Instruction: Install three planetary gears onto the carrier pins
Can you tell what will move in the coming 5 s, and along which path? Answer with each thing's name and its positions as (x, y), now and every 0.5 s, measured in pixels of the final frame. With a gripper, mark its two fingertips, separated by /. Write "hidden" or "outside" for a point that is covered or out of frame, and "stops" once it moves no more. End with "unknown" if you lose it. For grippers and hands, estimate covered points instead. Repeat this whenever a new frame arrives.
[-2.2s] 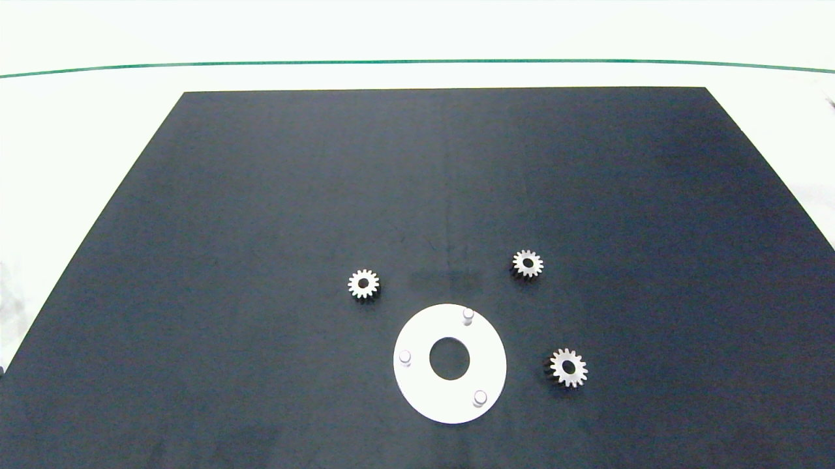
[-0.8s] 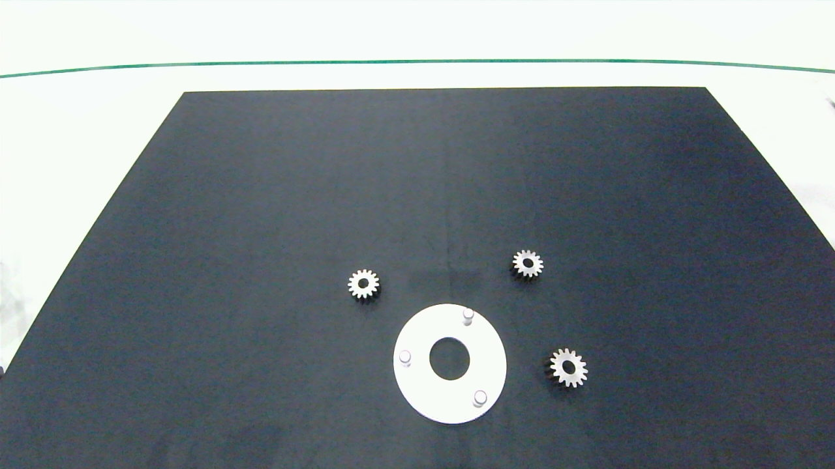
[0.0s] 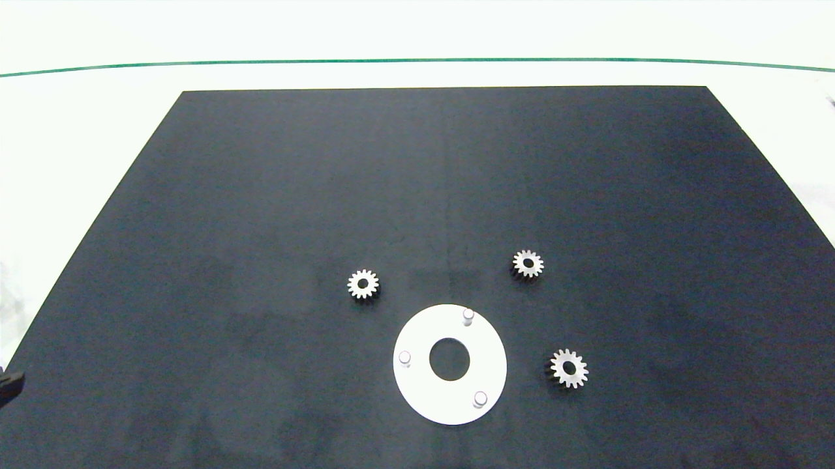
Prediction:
small silver gear: (569, 369) (569, 369) (569, 369) (569, 369) (569, 369) (569, 369) (569, 369) (568, 369) (568, 369) (565, 368) (528, 362)
left gripper: (25, 374)/(0, 306) (44, 343)/(0, 278) (58, 318)/(0, 255) (47, 327)/(0, 263) (42, 328)/(0, 264) (40, 328)/(0, 264) (35, 328)/(0, 264) (34, 328)/(0, 264) (33, 327)/(0, 264) stops
right gripper: outside outside (592, 397)/(633, 318) (553, 404)/(589, 326) (543, 400)/(579, 327) (540, 397)/(574, 328) (540, 395)/(571, 331) (543, 392)/(572, 338) (546, 389)/(572, 346) (547, 385)/(571, 353) (512, 381)/(538, 344)

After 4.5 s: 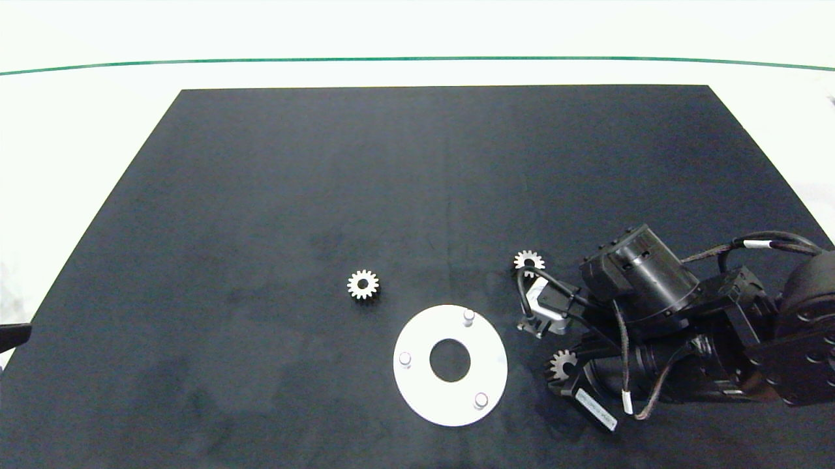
small silver gear: (568, 369) (531, 362) (509, 369) (504, 388) (495, 394) (486, 397) stops
left gripper: (31, 327)/(0, 264) (27, 327)/(0, 264) (23, 327)/(0, 264) (18, 326)/(0, 263) (17, 324)/(0, 262) stops
right gripper: (549, 386)/(573, 353) (514, 382)/(540, 345) (493, 391)/(521, 350) (489, 411)/(518, 367) (480, 418)/(509, 374) (470, 421)/(500, 376) stops

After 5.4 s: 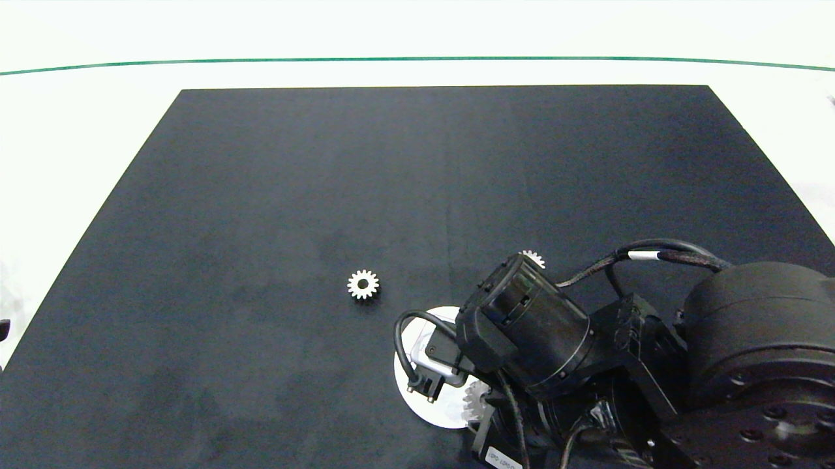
right gripper: (468, 426)/(498, 382) (468, 431)/(500, 379) (473, 417)/(522, 341) (510, 325)/(567, 263) (523, 282)/(577, 229) (510, 276)/(556, 228) (500, 273)/(548, 228) (502, 273)/(548, 232) (506, 274)/(544, 243) (511, 277)/(538, 255) (513, 279)/(538, 257)

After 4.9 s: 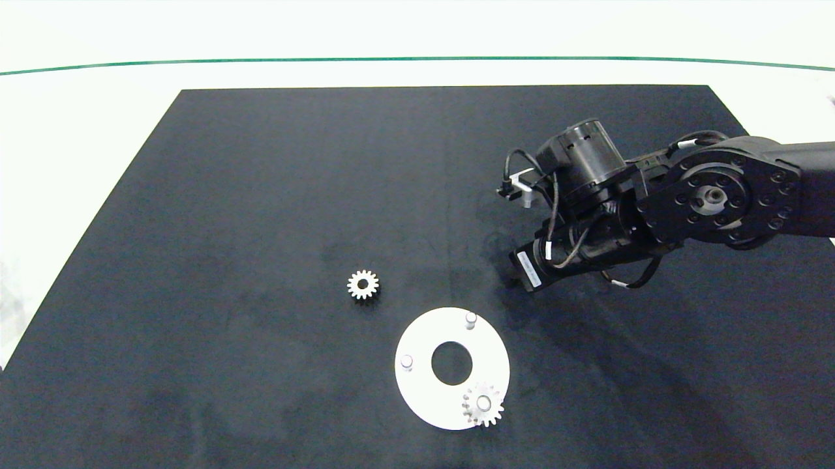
small silver gear: hidden hidden (491, 284) (479, 300) (473, 308) (471, 310) (473, 313) (470, 312) stops
right gripper: (513, 279)/(538, 257) (512, 280)/(538, 257) (486, 294)/(514, 267) (465, 314)/(493, 287) (458, 321)/(487, 295) (457, 323)/(486, 297) (459, 326)/(488, 300) (456, 325)/(484, 299) (454, 326)/(483, 299) (515, 337)/(557, 298) (585, 350)/(642, 296)

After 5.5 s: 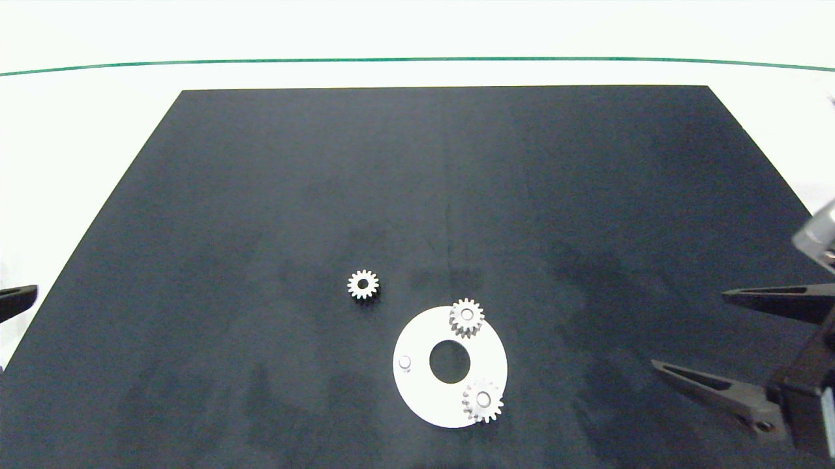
left gripper: (38, 288)/(0, 227) (194, 299)/(136, 240) (351, 310)/(271, 254) (373, 304)/(298, 254) (394, 297)/(325, 254) (402, 300)/(334, 261) (393, 298)/(327, 264) (381, 298)/(321, 265) (382, 297)/(326, 269) (379, 296)/(342, 278) (373, 294)/(344, 280)
right gripper: (651, 362)/(722, 294) (707, 363)/(775, 287) (763, 365)/(828, 280) (767, 366)/(831, 281) (770, 368)/(834, 282) (769, 371)/(833, 283) (768, 379)/(826, 285) (772, 385)/(827, 288) (771, 387)/(826, 290) (770, 390)/(824, 292) (767, 393)/(823, 295)

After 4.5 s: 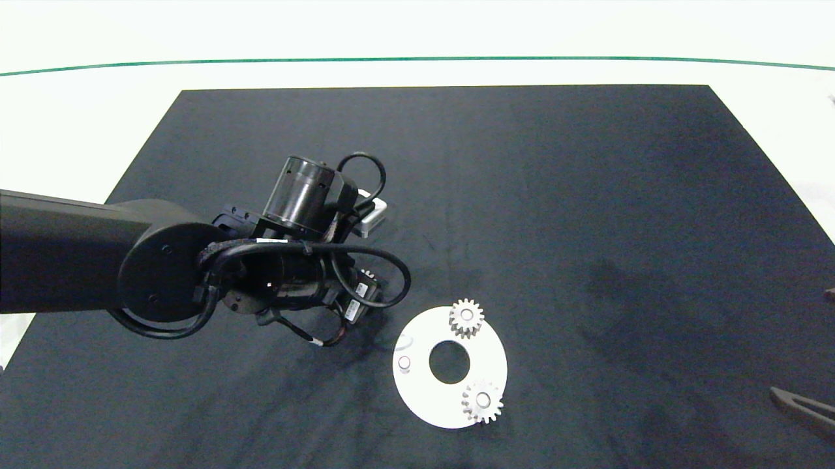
small silver gear: (364, 285) (359, 284) (357, 281) (352, 323) (370, 363) (397, 364) (404, 357) (402, 359) stops
left gripper: (380, 296)/(342, 278) (373, 294)/(344, 280) (373, 292)/(342, 276) (369, 335)/(334, 315) (388, 379)/(352, 352) (414, 384)/(380, 351) (420, 375)/(388, 345) stops
right gripper: (770, 390)/(825, 292) (767, 392)/(823, 295) (766, 397)/(819, 297) (773, 397)/(828, 297) (787, 395)/(834, 296) (799, 393)/(834, 294) stops

